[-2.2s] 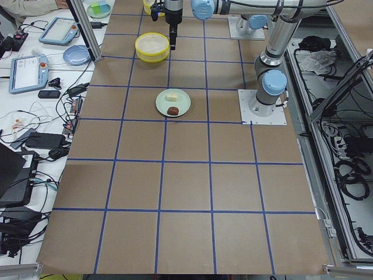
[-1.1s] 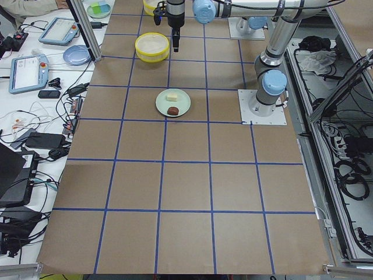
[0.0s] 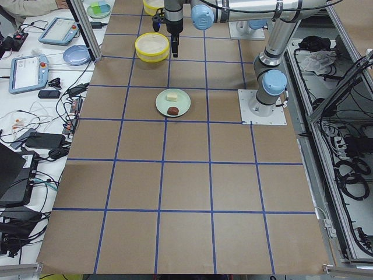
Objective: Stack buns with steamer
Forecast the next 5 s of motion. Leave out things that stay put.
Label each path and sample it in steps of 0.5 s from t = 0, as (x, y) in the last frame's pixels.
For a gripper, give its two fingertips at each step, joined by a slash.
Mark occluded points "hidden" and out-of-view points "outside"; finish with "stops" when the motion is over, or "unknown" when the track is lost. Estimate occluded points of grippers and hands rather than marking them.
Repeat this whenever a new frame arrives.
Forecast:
pale yellow bun: (172, 97) (172, 97) (172, 97) (172, 97) (172, 97) (166, 89) (154, 74) (152, 62) (151, 50) hidden hidden
robot's left gripper: (176, 58)/(176, 46) (168, 80)/(169, 68) (166, 92)/(168, 80) (169, 99)/(171, 87) (171, 102)/(173, 92) (166, 97)/(166, 95) (154, 77)/(154, 76) (148, 49)/(148, 48) (148, 43)/(148, 42) (152, 48)/(152, 47) (154, 51)/(152, 45)

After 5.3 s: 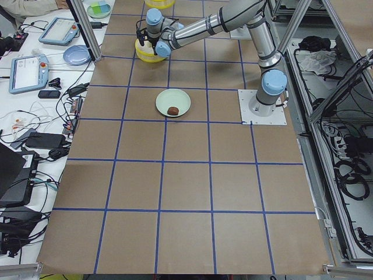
brown bun: (173, 111) (173, 111) (173, 111) (173, 111) (173, 111) (173, 111) (173, 111) (173, 111) (170, 105) (162, 92) (155, 76)
yellow steamer tier: (160, 1) (157, 2) (152, 11) (149, 21) (150, 28) (151, 36) (152, 38) stops
robot's left gripper: (156, 54)/(152, 43) (156, 54)/(151, 42) (150, 61)/(147, 49) (147, 81)/(148, 70) (157, 107)/(161, 94) (168, 113)/(171, 100) (173, 115)/(175, 102) (173, 115)/(175, 104) (170, 110)/(170, 107) (163, 101)/(164, 99) (155, 75)/(155, 74)
robot's right gripper: outside outside outside (153, 14)/(153, 14) (154, 26)/(154, 25) (155, 29)/(155, 28) (154, 30)/(155, 29) (155, 30)/(155, 30) (155, 31)/(155, 29) (154, 30)/(156, 24) (164, 13)/(166, 6)

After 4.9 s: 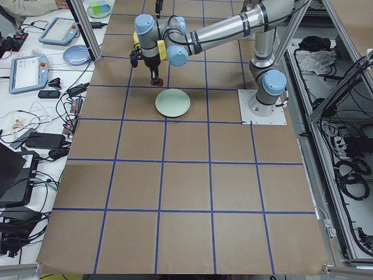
brown bun: (157, 82) (151, 54) (147, 36) hidden hidden hidden hidden (147, 41) stops
robot's left gripper: (157, 82)/(157, 81) (149, 51)/(148, 50) (147, 33)/(146, 32) (147, 34)/(146, 33) (151, 40)/(149, 36) (153, 43)/(149, 31) (153, 45)/(149, 32) (152, 52)/(150, 40) (162, 54)/(161, 43) (171, 50)/(170, 39) (173, 53)/(172, 42)
robot's right gripper: (160, 18)/(162, 11) outside outside outside outside outside outside outside outside outside outside

